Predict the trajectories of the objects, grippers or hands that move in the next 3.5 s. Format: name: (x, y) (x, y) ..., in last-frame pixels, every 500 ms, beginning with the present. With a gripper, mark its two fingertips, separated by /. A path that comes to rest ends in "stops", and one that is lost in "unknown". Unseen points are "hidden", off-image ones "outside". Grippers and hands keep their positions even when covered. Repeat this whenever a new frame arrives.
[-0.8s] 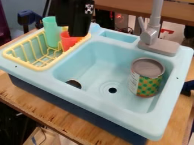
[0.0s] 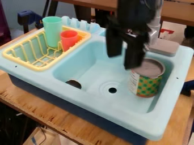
green and orange patterned can: (146, 77) (146, 77) (146, 77) (146, 77) (145, 77) (135, 75) (114, 70) (105, 66)
black robot gripper: (114, 56)/(132, 68) (133, 61)/(153, 72) (133, 59)/(155, 72) (136, 65)/(159, 77) (136, 69)/(159, 81) (124, 67)/(145, 82) (105, 61)/(124, 77) (92, 50)/(112, 64)

